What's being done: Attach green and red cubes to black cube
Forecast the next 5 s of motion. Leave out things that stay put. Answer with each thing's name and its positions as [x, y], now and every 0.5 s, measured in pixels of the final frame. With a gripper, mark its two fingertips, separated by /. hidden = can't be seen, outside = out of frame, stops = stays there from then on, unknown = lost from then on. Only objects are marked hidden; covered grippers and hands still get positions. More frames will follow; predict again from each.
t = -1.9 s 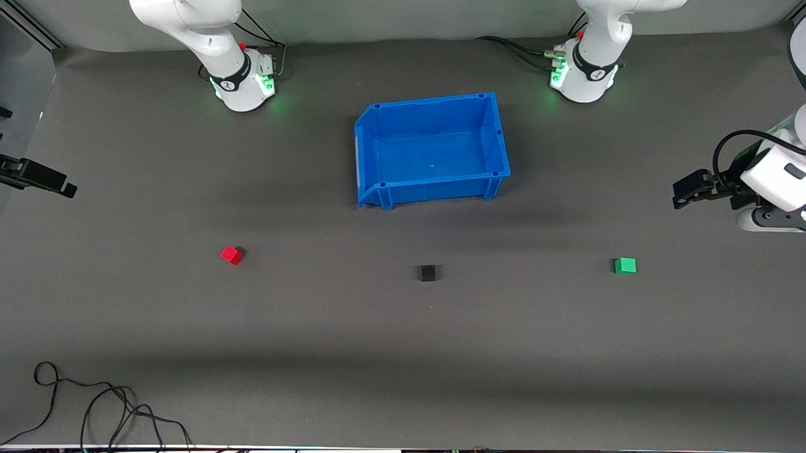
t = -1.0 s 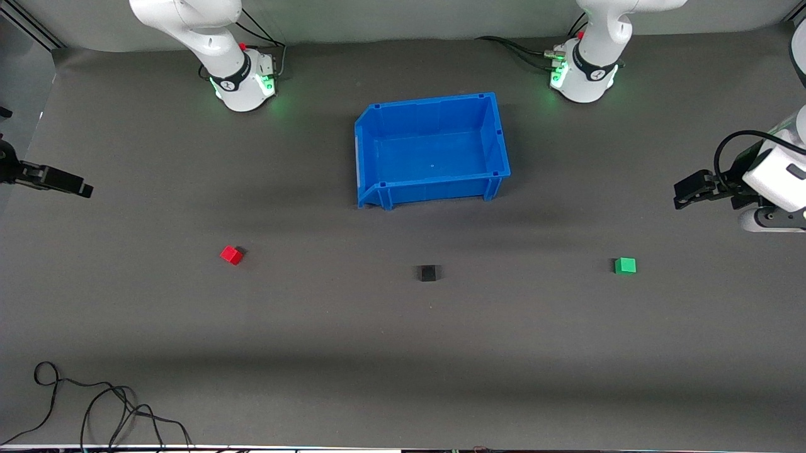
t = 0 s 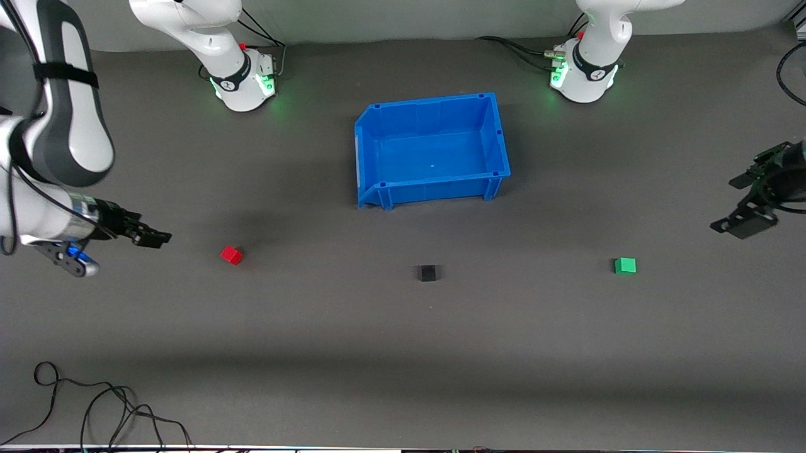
red cube: [232, 255] [232, 255] [232, 255] [232, 255] [232, 255] [232, 258] [258, 274] [306, 291] [351, 282] [394, 273] [404, 272]
green cube: [625, 266] [625, 266] [625, 266] [625, 266] [625, 266] [625, 266] [629, 277] [617, 288] [541, 286] [468, 284] [452, 281]
robot's left gripper: [716, 228]/[733, 188] [727, 244]/[724, 199] [680, 278]/[675, 239] [650, 291]/[646, 256] [637, 291]/[635, 258] [630, 286]/[629, 259] [631, 284]/[630, 271] [620, 297]/[618, 282] [536, 299]/[534, 285] [469, 292]/[468, 279] [453, 289]/[452, 276]
robot's right gripper: [141, 219]/[169, 238] [189, 241]/[214, 260] [208, 246]/[231, 263] [219, 251]/[239, 266] [226, 254]/[238, 264] [227, 257]/[237, 266] [253, 272]/[257, 285] [305, 285]/[305, 299] [355, 281]/[354, 295] [390, 268]/[390, 282] [402, 267]/[401, 281]

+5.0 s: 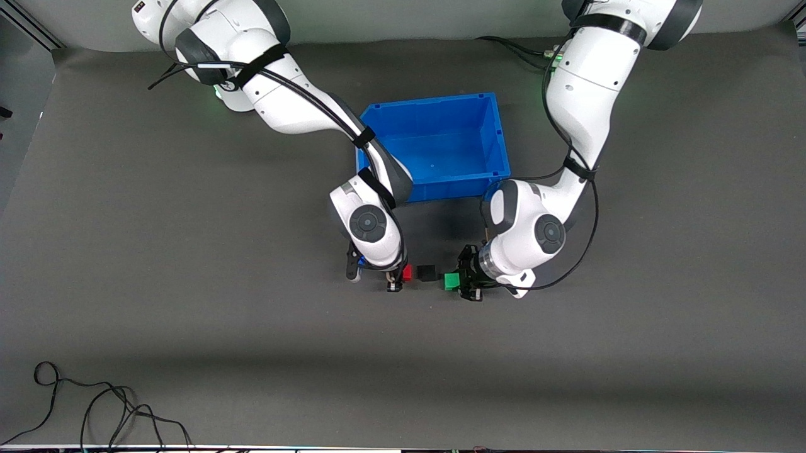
robot's left gripper: [453, 289]/[452, 276] [442, 284]/[441, 271] [440, 286]/[438, 274] [462, 306]/[459, 272] [562, 300]/[570, 263] [666, 252]/[695, 229] [698, 207]/[746, 199] [673, 207]/[726, 206] [679, 206]/[732, 205] [680, 196]/[734, 196] [681, 196]/[734, 196]
robot's right gripper: [402, 267]/[401, 281] [408, 264]/[408, 278] [408, 266]/[407, 279] [408, 264]/[406, 291] [373, 270]/[372, 307] [265, 232]/[275, 275] [136, 190]/[165, 222] [43, 191]/[83, 204] [43, 197]/[86, 204] [34, 197]/[79, 204] [48, 179]/[92, 185]

